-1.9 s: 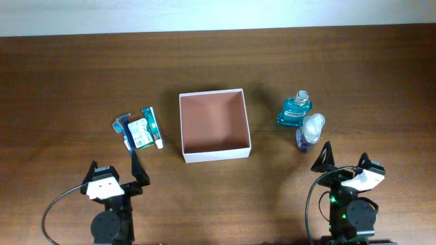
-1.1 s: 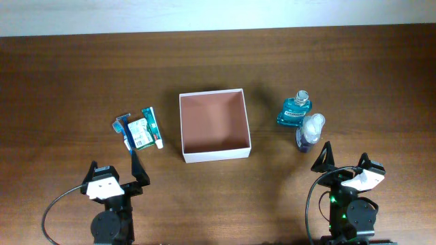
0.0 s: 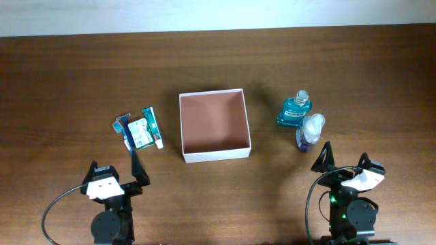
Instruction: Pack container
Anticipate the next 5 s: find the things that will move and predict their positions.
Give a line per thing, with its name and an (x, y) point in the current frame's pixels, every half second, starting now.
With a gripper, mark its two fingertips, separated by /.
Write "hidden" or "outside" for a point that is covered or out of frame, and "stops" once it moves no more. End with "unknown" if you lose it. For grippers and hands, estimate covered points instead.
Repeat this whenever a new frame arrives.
robot's right gripper: (329, 143)/(361, 154) (329, 143)/(361, 154) (329, 143)/(361, 154) (329, 143)/(361, 154) (329, 143)/(361, 154) (329, 143)/(361, 154) (326, 143)/(355, 154) (356, 124)/(395, 135) (326, 102)/(366, 114) (317, 114)/(351, 116) (307, 110)/(334, 109)

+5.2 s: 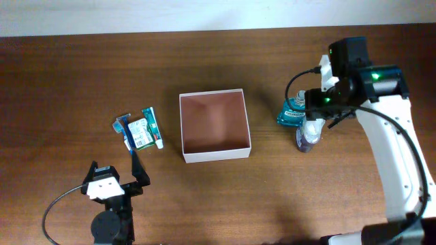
clear pump bottle with purple liquid: (309, 133) (309, 133) (309, 133) (309, 133) (309, 134) (310, 134) (311, 134) (311, 133) (312, 136) (299, 132) (267, 116)
robot's right gripper: (307, 111)/(329, 110) (308, 114)/(326, 114) (306, 121)/(327, 123) (306, 120)/(326, 122) (307, 118)/(324, 121) (308, 123)/(321, 125) (309, 123)/(319, 124) (310, 122)/(318, 123) (313, 128)/(320, 129) (303, 123)/(310, 123) (265, 109)/(272, 109)

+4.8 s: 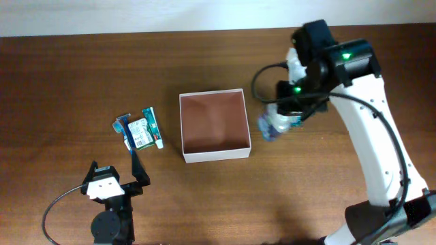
clear pump bottle with purple liquid: (278, 120) (251, 108) (238, 100) (238, 107) (237, 109) (238, 108) stops
robot's right gripper: (277, 110)/(284, 110) (252, 98)/(259, 98) (235, 93)/(241, 92) (234, 90)/(240, 89) (230, 87)/(236, 87) (231, 85)/(237, 84) (234, 87)/(238, 86) (236, 83)/(240, 82) (235, 84)/(244, 84) (233, 86)/(249, 84) (238, 67)/(260, 65)

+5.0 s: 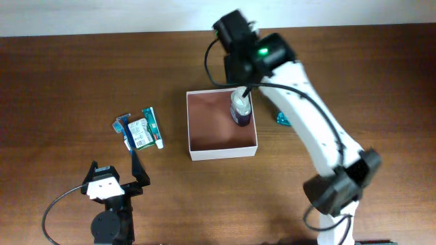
teal mouthwash bottle: (294, 111) (294, 111) (294, 111) (294, 111) (294, 111) (294, 111) (294, 111) (294, 111) (294, 111) (294, 110) (300, 104)
robot's right gripper: (238, 67)/(260, 65) (305, 64)/(333, 66) (297, 89)/(323, 90) (290, 94)/(314, 95) (292, 93)/(315, 95) (291, 92)/(314, 93) (292, 94)/(308, 95) (293, 99)/(307, 100) (293, 99)/(306, 100) (295, 98)/(302, 98) (299, 96)/(305, 96)

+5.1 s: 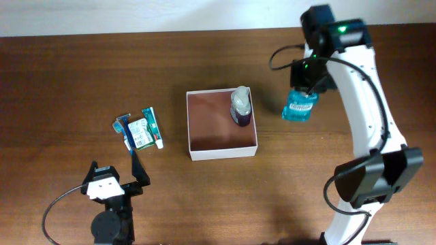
teal mouthwash bottle: (301, 103) (276, 91) (250, 95) (243, 114) (248, 129) (247, 127) (247, 130) (248, 133) stops
robot's right gripper: (301, 89)/(308, 89) (285, 67)/(292, 68) (245, 84)/(252, 83) (242, 108)/(249, 107) (246, 117)/(252, 115) (243, 111)/(249, 110) (244, 120)/(251, 118) (244, 121)/(252, 119) (242, 121)/(253, 119) (241, 121)/(253, 118) (285, 76)/(304, 76)

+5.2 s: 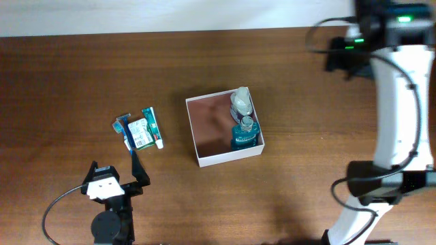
robot's left gripper: (96, 162)/(132, 152) (96, 162)/(132, 152) (96, 162)/(132, 152) (69, 151)/(114, 140) (80, 83)/(128, 89) (117, 99)/(155, 101) (115, 136)/(146, 122) (107, 148)/(118, 137) (118, 152)/(125, 145) (121, 159)/(128, 153) (122, 161)/(130, 155)
robot's right gripper: (334, 67)/(364, 72) (393, 72)/(432, 91) stops

